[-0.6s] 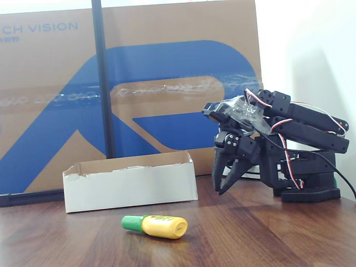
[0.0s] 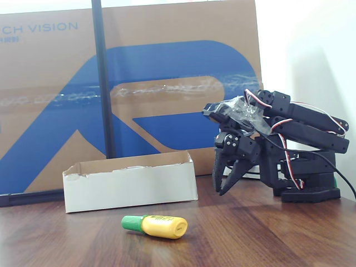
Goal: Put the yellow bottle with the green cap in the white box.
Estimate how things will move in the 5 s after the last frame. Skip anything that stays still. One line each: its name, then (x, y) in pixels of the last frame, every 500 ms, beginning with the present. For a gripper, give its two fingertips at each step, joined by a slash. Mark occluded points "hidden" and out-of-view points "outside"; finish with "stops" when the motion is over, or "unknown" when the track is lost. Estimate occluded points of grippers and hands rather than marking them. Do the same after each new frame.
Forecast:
yellow bottle with green cap: (156, 226) (156, 226) (156, 226) (156, 226) (156, 226) (156, 226) (156, 226) (156, 226) (158, 219) (161, 207) (155, 195)
black robot gripper: (217, 191)/(221, 195) (218, 179)/(222, 182) (220, 167)/(223, 170) (202, 172)/(211, 175) (180, 182)/(197, 185) (162, 188)/(187, 193) (145, 193)/(179, 201) (143, 213)/(179, 218) (155, 226)/(181, 228) (171, 229)/(181, 229) (162, 214)/(174, 215)

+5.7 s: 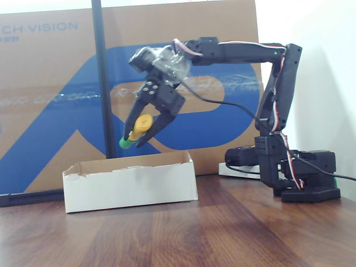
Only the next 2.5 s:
yellow bottle with green cap: (138, 130) (142, 137) (145, 142) hidden hidden hidden
black robot gripper: (126, 140)/(137, 147) (130, 135)/(141, 145) (137, 136)/(145, 145) (150, 144)/(153, 147) (176, 162)/(180, 165) (201, 180)/(206, 184)

